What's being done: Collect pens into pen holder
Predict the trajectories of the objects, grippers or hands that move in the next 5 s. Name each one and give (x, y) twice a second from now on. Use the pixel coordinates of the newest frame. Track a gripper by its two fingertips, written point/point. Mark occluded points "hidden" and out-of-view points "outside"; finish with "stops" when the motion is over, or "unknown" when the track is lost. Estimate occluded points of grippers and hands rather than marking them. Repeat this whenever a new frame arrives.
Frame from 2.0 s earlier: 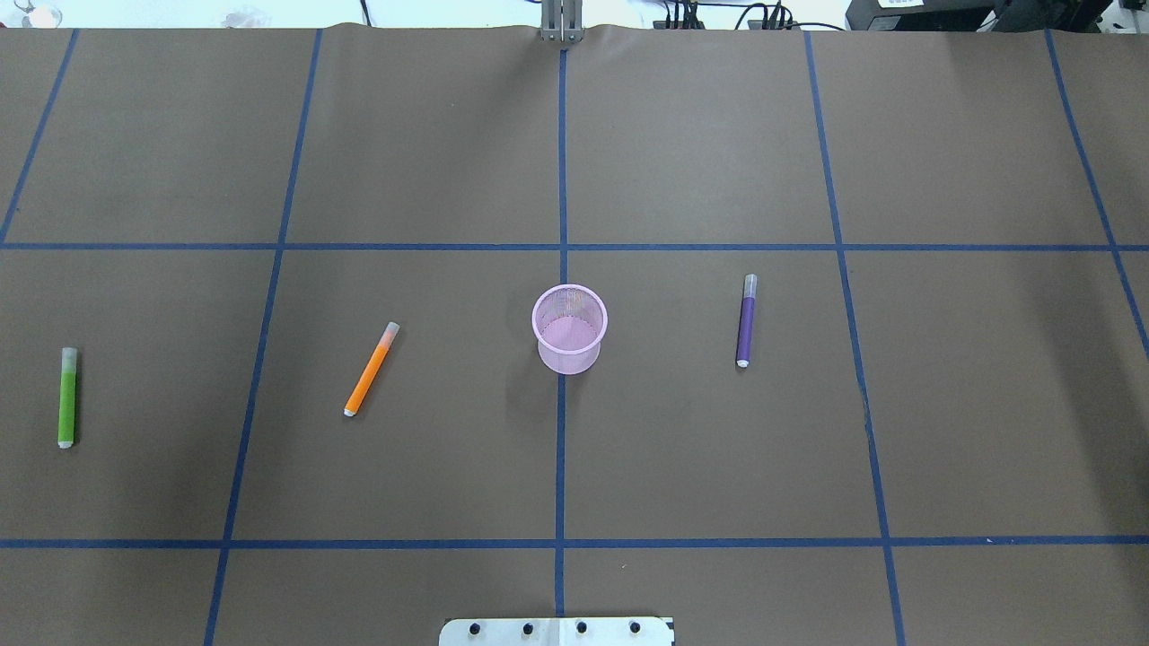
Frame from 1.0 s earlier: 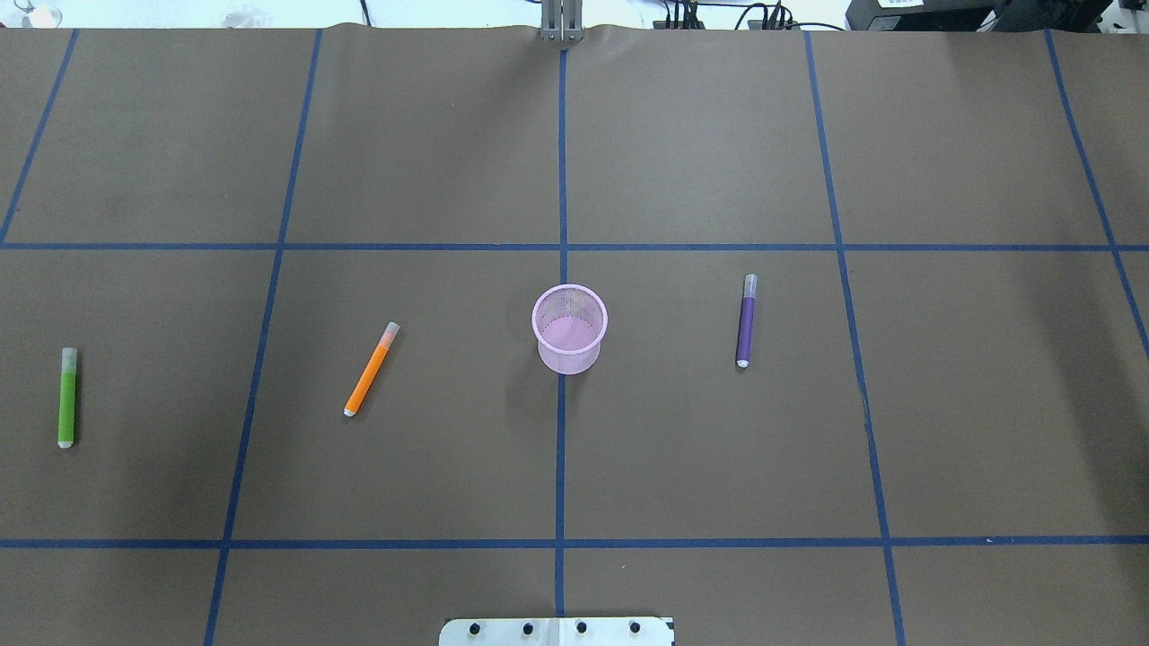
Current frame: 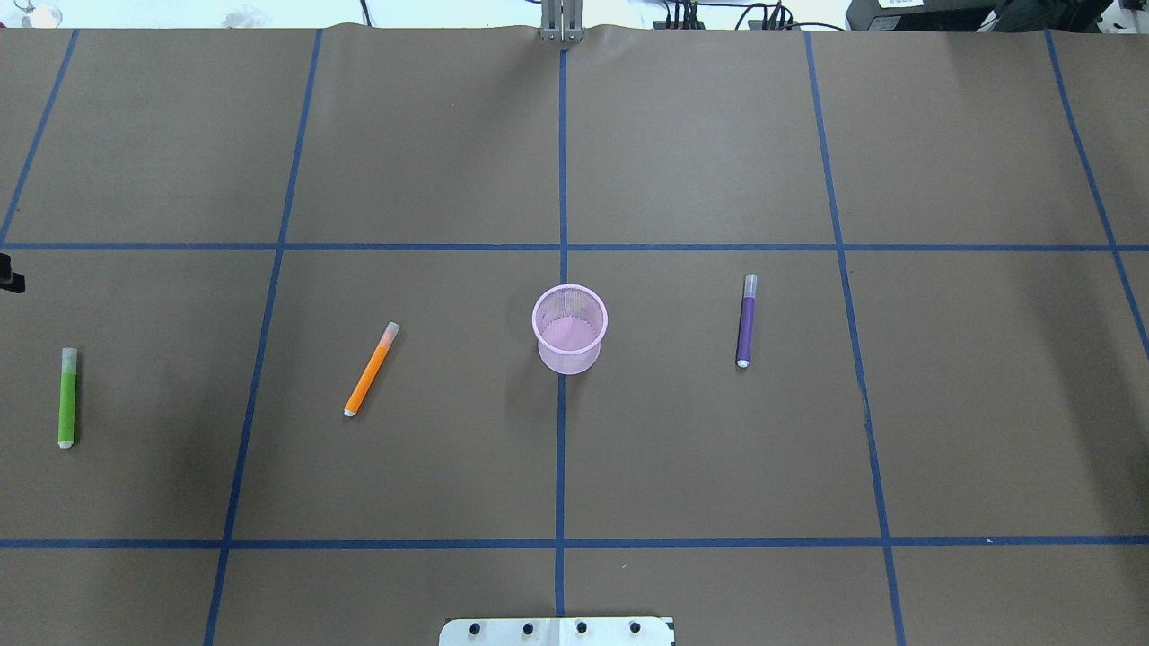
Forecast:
robot's left gripper: outside/(20, 283) (17, 351)/(87, 337) (35, 372)/(104, 361) (45, 377)/(100, 368) (50, 379)/(92, 372) (55, 380)/(86, 375) (56, 380)/(85, 375) stops

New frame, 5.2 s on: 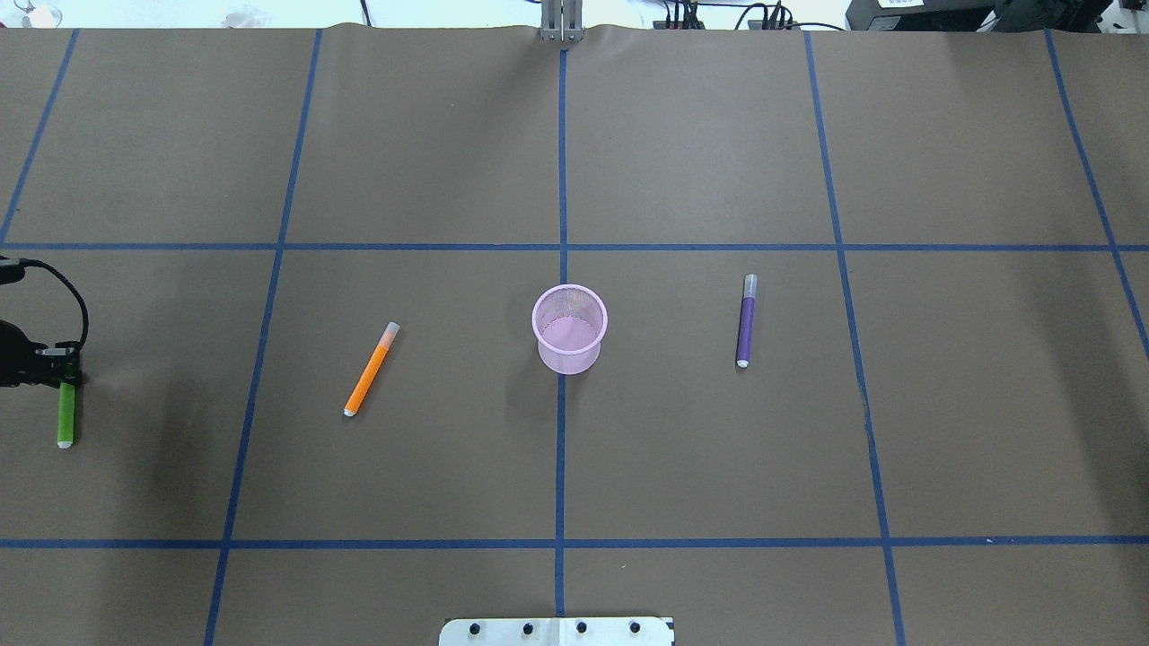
green pen: (66, 397) (75, 345) (104, 253) (133, 171) (148, 149) (173, 122) (184, 129) (190, 134) (192, 133) (192, 134) (238, 115)
robot's left gripper: (67, 379)/(80, 377) (77, 334)/(90, 332) (85, 222)/(98, 222) (132, 146)/(146, 145) (152, 115)/(166, 115) (167, 98)/(182, 97) (182, 110)/(196, 109) (186, 112)/(200, 112) (188, 111)/(202, 111) (187, 112)/(201, 112) (208, 94)/(222, 94)
robot's right gripper: outside outside outside outside outside outside outside outside (1147, 343)/outside outside outside

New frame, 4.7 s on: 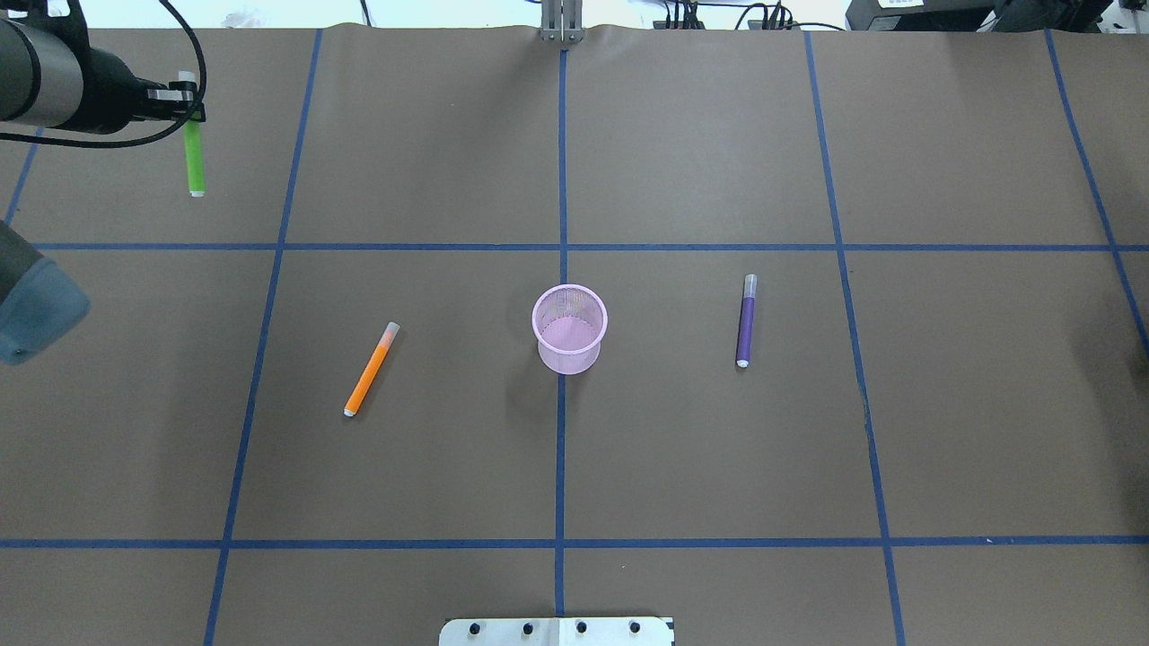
green pen: (192, 135) (263, 105) (401, 161) (506, 226) (545, 260) (553, 274) (573, 316) stops
yellow pen: hidden (1147, 319) (1143, 293) (1134, 265) (1119, 237) (1112, 222) (1091, 175) (1047, 118) (975, 106) (826, 166) (749, 204)
robot's left gripper: (188, 112)/(202, 111) (250, 79)/(264, 79) (401, 126)/(415, 127) (505, 207)/(518, 209) (543, 239)/(555, 240) (548, 256)/(561, 258) (557, 259)/(601, 265) (522, 248)/(584, 256) (410, 228)/(473, 229) (358, 244)/(419, 252) (347, 268)/(406, 280)
robot's right gripper: outside (1146, 317)/outside (1128, 277)/(1140, 276) (1117, 247)/(1128, 246) (1103, 216)/(1114, 216) (1094, 196)/(1105, 195) (1077, 154)/(1089, 152) (1037, 92)/(1048, 90) (966, 79)/(976, 77) (816, 143)/(826, 139) (720, 193)/(730, 188)

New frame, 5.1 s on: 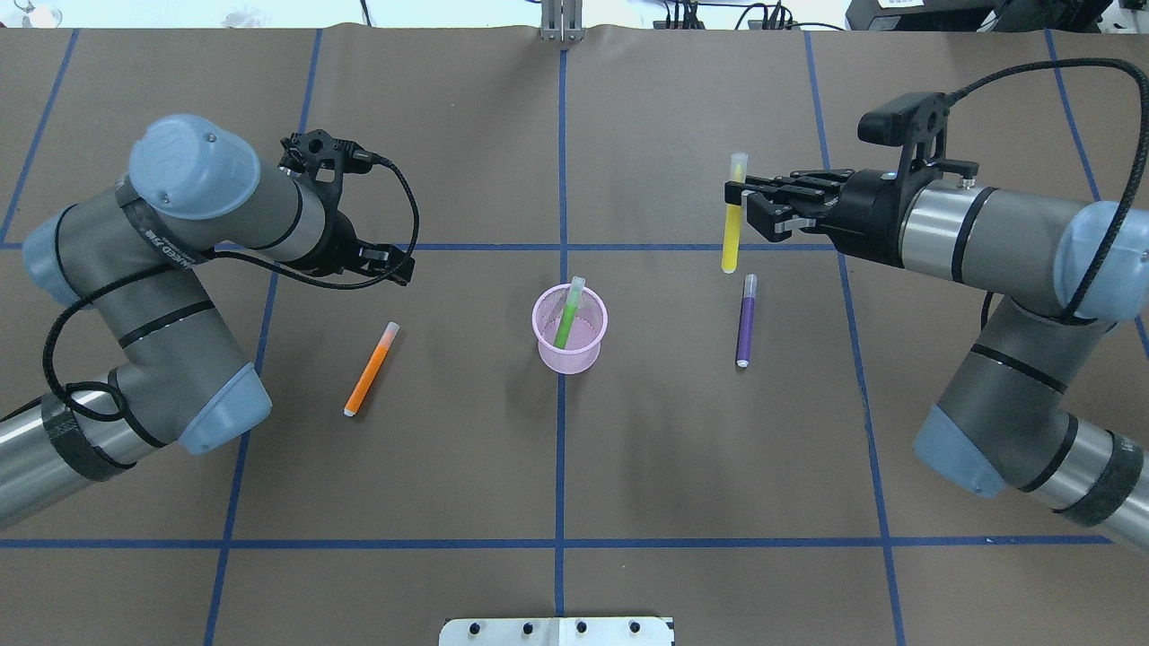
orange pen: (372, 370) (372, 370) (372, 370) (372, 370) (372, 370) (372, 370) (375, 364) (361, 314) (353, 289) (350, 284) (344, 268)
yellow pen: (734, 212) (677, 221) (659, 221) (653, 221) (651, 221) (648, 221) (645, 221) (614, 225) (581, 246) (574, 276) (565, 329)
robot's left gripper: (348, 275)/(406, 287) (358, 311)/(411, 323) (364, 329)/(412, 341) (366, 333)/(407, 344) (371, 343)/(405, 352) (376, 347)/(403, 354) (380, 341)/(391, 343) (365, 284)/(377, 287) (357, 261)/(370, 263) (354, 256)/(366, 258) (350, 244)/(362, 246)
robot's right gripper: (707, 196)/(717, 191) (663, 201)/(674, 195) (647, 199)/(657, 194) (641, 198)/(652, 193) (640, 198)/(650, 193) (639, 199)/(650, 194) (635, 198)/(646, 193) (601, 204)/(613, 199) (565, 233)/(577, 228) (559, 262)/(571, 257) (552, 275)/(577, 264)

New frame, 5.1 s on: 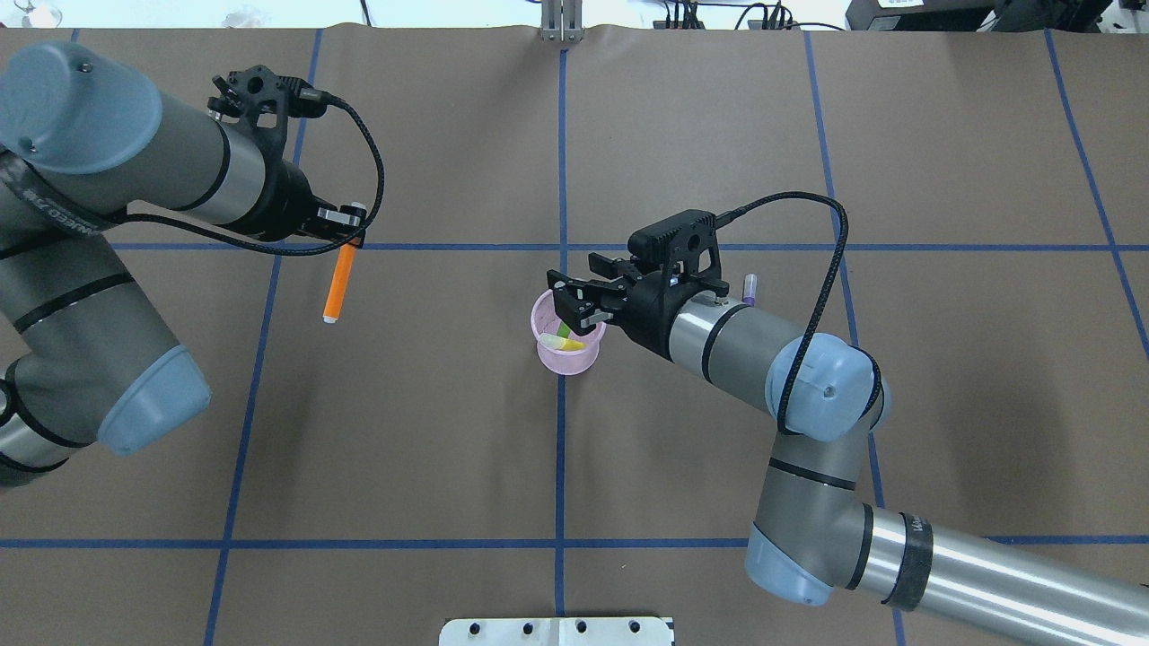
orange pen: (343, 264) (350, 205) (373, 146) (470, 186) (519, 224) (526, 230) (533, 236) (537, 239) (537, 240) (549, 239) (558, 244)
purple pen: (747, 321) (747, 321) (747, 321) (747, 321) (747, 321) (747, 321) (747, 321) (748, 321) (749, 321) (750, 298) (747, 270)
robot's left gripper: (349, 236)/(361, 238) (354, 173)/(367, 177) (372, 114)/(386, 117) (473, 161)/(485, 163) (515, 202)/(526, 203) (528, 209)/(539, 211) (530, 211)/(541, 213) (530, 212)/(541, 214) (530, 213)/(541, 215) (540, 211)/(551, 213) (556, 214)/(568, 216)
robot's right gripper: (550, 276)/(583, 262) (572, 267)/(641, 254) (686, 252)/(758, 252) (723, 269)/(793, 273) (727, 274)/(792, 278) (723, 278)/(786, 283) (719, 296)/(775, 301) (722, 306)/(764, 310) (739, 311)/(752, 312) (742, 289)/(754, 290) (739, 255)/(751, 256)

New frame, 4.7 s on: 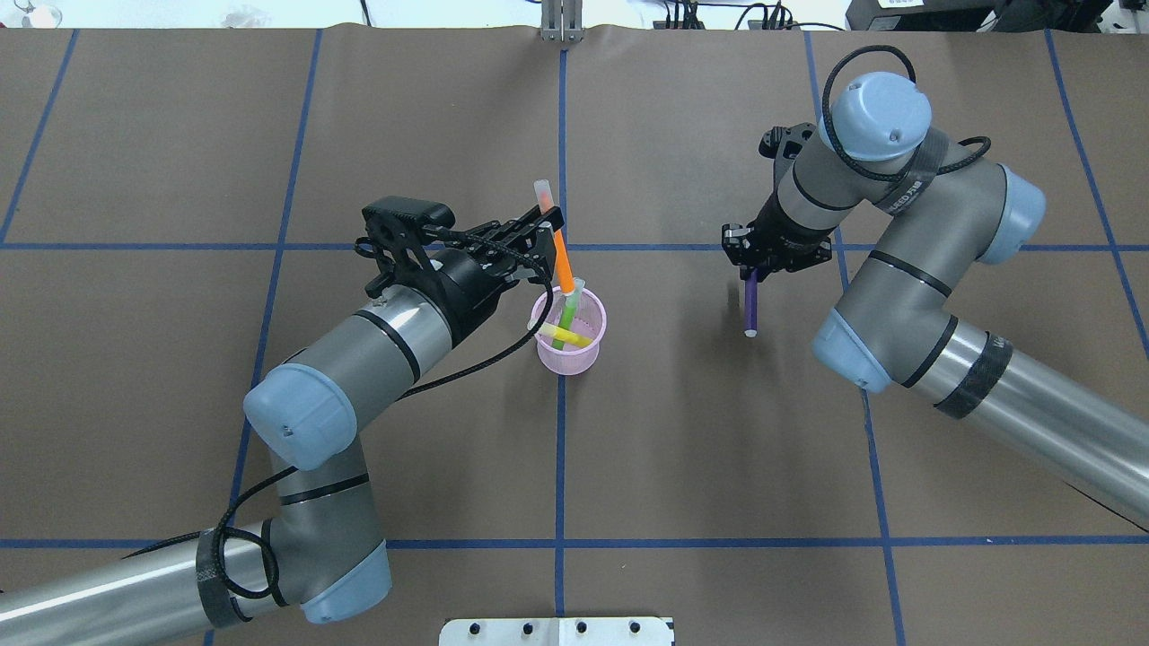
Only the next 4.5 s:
orange pen: (555, 239) (559, 247) (560, 252) (567, 282) (584, 309) (589, 316) stops
purple pen: (750, 287) (746, 260) (745, 253) (743, 243) (738, 223) (690, 195) (630, 169) (579, 215) (569, 274) (572, 288)
robot's left gripper: (550, 211)/(562, 212) (555, 218)/(566, 220) (557, 240)/(568, 242) (560, 260)/(571, 262) (552, 260)/(592, 268) (524, 228)/(587, 239) (388, 185)/(448, 191) (268, 139)/(329, 143) (251, 138)/(314, 141) (250, 140)/(312, 144)
robot's right gripper: (742, 274)/(753, 276) (737, 248)/(749, 250) (736, 238)/(748, 240) (734, 232)/(746, 234) (724, 203)/(737, 205) (688, 152)/(700, 153) (619, 151)/(632, 151) (562, 207)/(575, 205) (557, 256)/(569, 252) (560, 274)/(573, 270)

